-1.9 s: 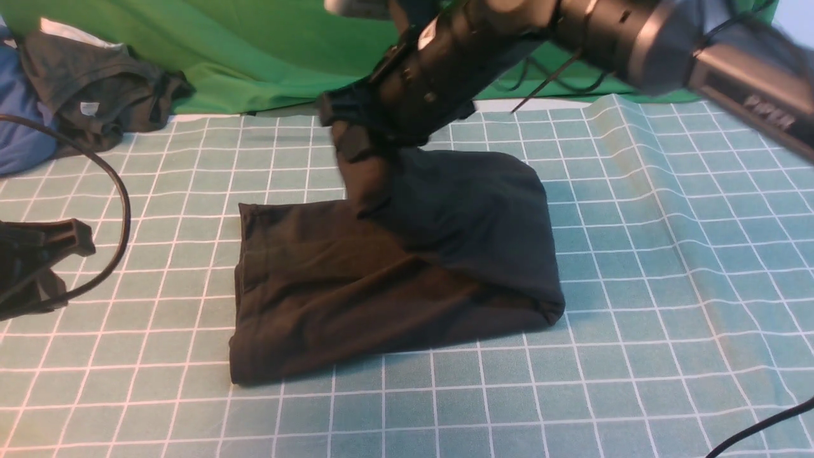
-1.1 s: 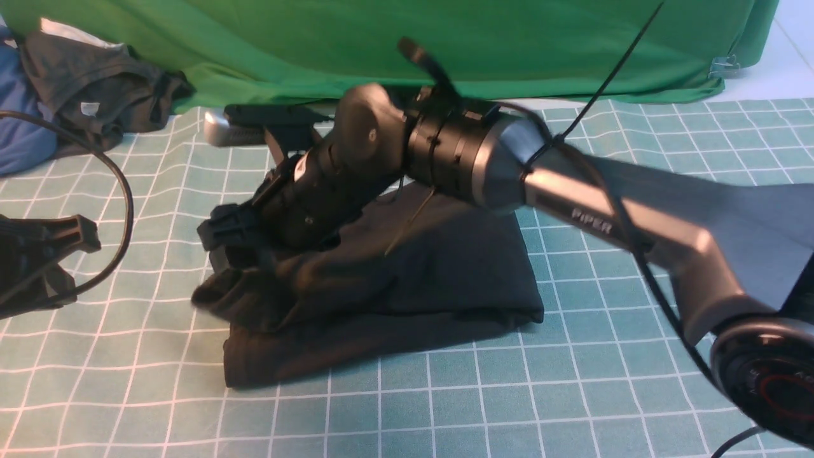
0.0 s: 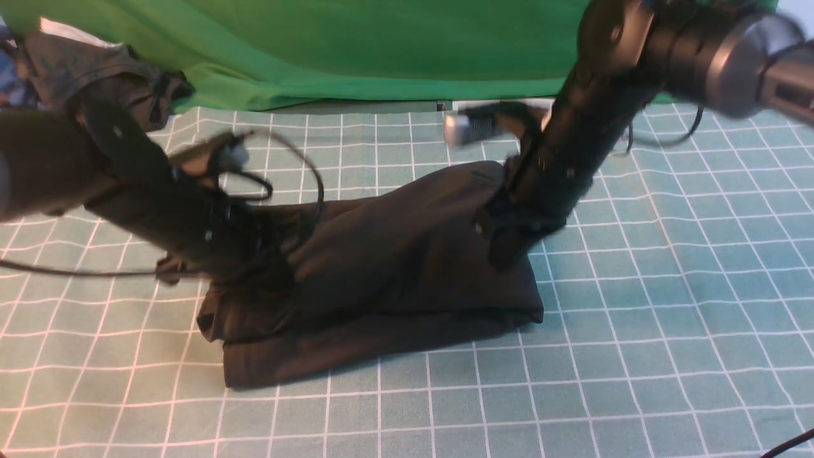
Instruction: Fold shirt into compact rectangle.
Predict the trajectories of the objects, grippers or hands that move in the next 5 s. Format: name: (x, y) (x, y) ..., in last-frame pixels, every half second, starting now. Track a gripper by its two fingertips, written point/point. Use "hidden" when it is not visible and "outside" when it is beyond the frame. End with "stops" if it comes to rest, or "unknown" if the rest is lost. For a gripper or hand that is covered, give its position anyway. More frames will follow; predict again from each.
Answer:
dark gray shirt: (379, 276) (382, 277) (382, 278) (382, 279) (382, 279) (382, 279) (469, 249) (507, 238) stops
robot's left gripper: (287, 280)/(288, 280) (258, 329)/(259, 329) (289, 267)/(290, 266) (312, 332)/(313, 331) (248, 263)/(249, 263) (226, 292)/(228, 292) (227, 291)/(228, 291) (266, 240)/(267, 239) (368, 187)/(379, 185) (360, 221)/(404, 215) (380, 203)/(381, 203)
robot's right gripper: (496, 262)/(497, 262) (545, 309)/(546, 308) (486, 230)/(487, 229) (496, 309)/(497, 309) (561, 173)/(566, 171) (477, 205)/(514, 204) (555, 191)/(561, 190) (619, 175)/(653, 170) (678, 193)/(696, 189) (661, 197)/(678, 194) (660, 194)/(677, 190)

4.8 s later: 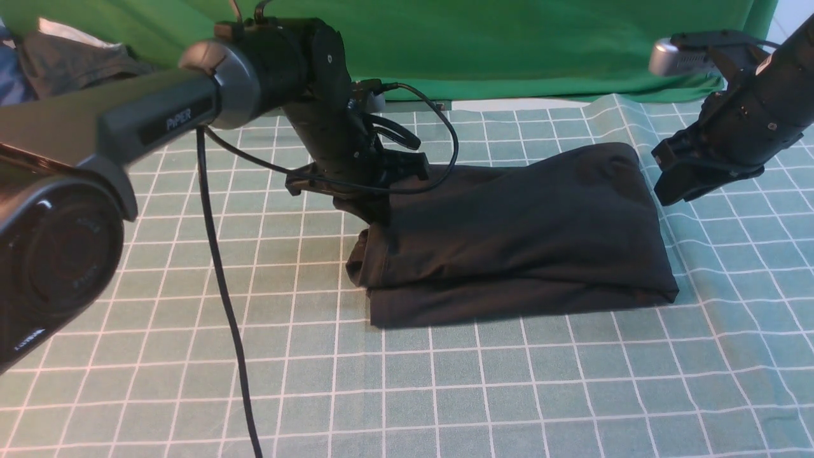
robot's left gripper: (380, 219)/(383, 219) (364, 167)/(366, 167) (321, 168)/(346, 171) (364, 169)/(368, 170) (395, 159)/(395, 159) (211, 289)/(212, 289) (102, 310)/(103, 311) (100, 305)/(101, 306) (28, 328)/(30, 329) (59, 386)/(61, 387) (60, 387)/(62, 387)
robot's right gripper: (660, 196)/(678, 192) (660, 194)/(677, 190) (658, 194)/(677, 189) (705, 151)/(707, 150) outside outside outside outside outside stops

